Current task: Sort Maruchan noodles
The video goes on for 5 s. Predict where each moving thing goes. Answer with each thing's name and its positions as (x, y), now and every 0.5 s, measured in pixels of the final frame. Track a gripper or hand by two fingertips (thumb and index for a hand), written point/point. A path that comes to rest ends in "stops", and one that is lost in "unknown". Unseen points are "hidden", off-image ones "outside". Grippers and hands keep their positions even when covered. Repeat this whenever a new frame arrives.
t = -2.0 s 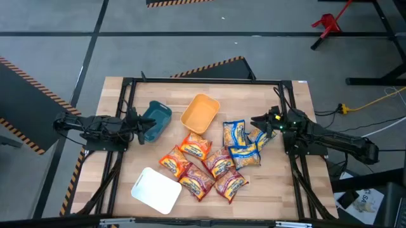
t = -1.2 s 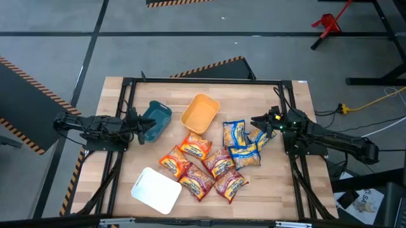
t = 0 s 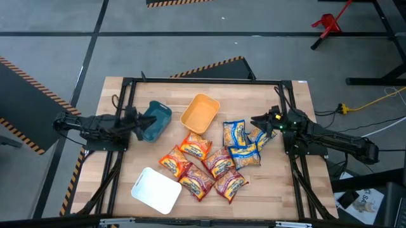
robot's left gripper: (157, 117)/(157, 119) (145, 102)/(144, 104) (173, 121)/(172, 124) (184, 128)/(185, 131) (190, 136)/(191, 139) (187, 143)/(190, 151) (184, 147)/(189, 155) (184, 142)/(190, 150) (183, 142)/(188, 151) (184, 143)/(188, 152) (186, 151)/(186, 151)
robot's right gripper: (251, 122)/(251, 119) (254, 108)/(255, 106) (256, 105)/(257, 102) (252, 114)/(254, 109) (251, 116)/(253, 111) stops

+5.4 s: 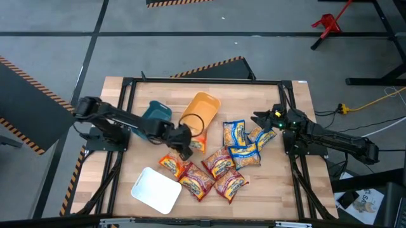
orange noodle packet: (193, 140) (164, 120) (153, 120) (154, 123) stops
human hand: outside outside outside outside outside outside (13, 97)/(15, 91) (50, 71)/(52, 67) (113, 28)/(113, 28) (181, 6)/(177, 8) (264, 10)/(259, 12)
robot's left gripper: (186, 146)/(187, 147) (160, 129)/(160, 130) (149, 126)/(150, 126) (147, 124)/(150, 125) (174, 141)/(178, 145) (185, 163)/(185, 169) (192, 154)/(193, 161) (194, 154)/(196, 161) (189, 156)/(189, 169) (180, 155)/(180, 168) (179, 153)/(179, 161)

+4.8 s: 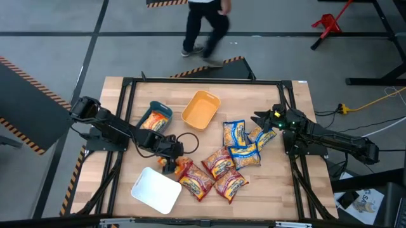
orange noodle packet: (175, 161) (174, 161) (183, 154) (180, 140) (163, 126) (158, 126) (153, 127) stops
human hand: (225, 13)/(219, 13) (322, 6)/(318, 9) outside outside outside outside outside outside outside outside outside
robot's left gripper: (179, 153)/(178, 165) (179, 157)/(179, 159) (191, 152)/(191, 152) (187, 134)/(187, 134) (159, 119)/(159, 119) (148, 116)/(148, 116) (151, 118)/(155, 119) (168, 109)/(174, 109) (210, 116)/(214, 120) (221, 142)/(223, 151) (218, 151)/(221, 160)

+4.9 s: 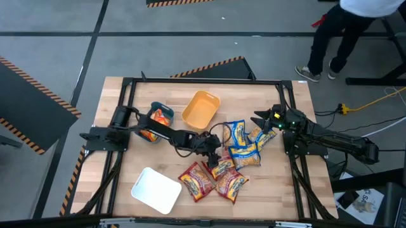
dark red noodle packet: (219, 163) (220, 159) (222, 156) (221, 149) (210, 125) (203, 111) stops
robot's left gripper: (218, 148)/(221, 158) (218, 153)/(220, 159) (220, 153)/(220, 153) (226, 139)/(226, 139) (215, 116)/(215, 116) (203, 100)/(203, 100) (201, 102)/(204, 104) (223, 111)/(227, 116) (234, 119)/(238, 129) (231, 124)/(235, 132) (233, 131)/(237, 141)

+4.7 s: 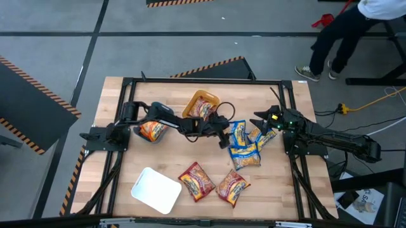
blue noodle packet: (234, 134) (234, 134) (234, 134) (227, 141) (219, 149) (219, 149) (222, 149) (225, 151) (225, 155) (223, 153) (190, 171)
robot's left gripper: (229, 125)/(233, 134) (232, 132)/(236, 142) (224, 122)/(228, 133) (204, 120)/(209, 132) (198, 132)/(204, 142) (206, 139)/(213, 146) (210, 144)/(217, 151) (212, 149)/(214, 152) (217, 155)/(218, 155) (214, 150)/(214, 150) (181, 161)/(181, 161)
robot's right gripper: (250, 120)/(254, 114) (249, 121)/(254, 116) (246, 119)/(252, 112) (232, 136)/(236, 126) (228, 138)/(230, 126) (243, 124)/(248, 113) (244, 124)/(249, 113) (244, 124)/(249, 113) (245, 124)/(249, 112) (252, 114)/(258, 103) (251, 114)/(258, 104)

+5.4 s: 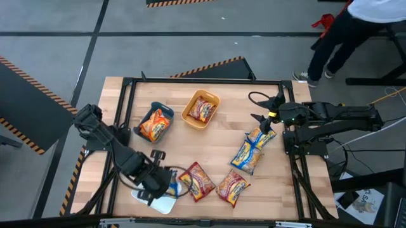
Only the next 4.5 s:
dark red noodle packet: (197, 182) (197, 182) (197, 182) (197, 182) (197, 182) (197, 183) (197, 185) (199, 172) (203, 155) (206, 138)
blue noodle packet: (163, 184) hidden (152, 187) stops
robot's left gripper: (160, 177)/(160, 177) (156, 182)/(155, 184) (180, 165)/(179, 171) (198, 151)/(198, 161) (200, 153)/(200, 162) (198, 158)/(197, 167) (195, 167)/(195, 174) (196, 169)/(196, 169) (203, 155)/(203, 155) (210, 134)/(210, 134)

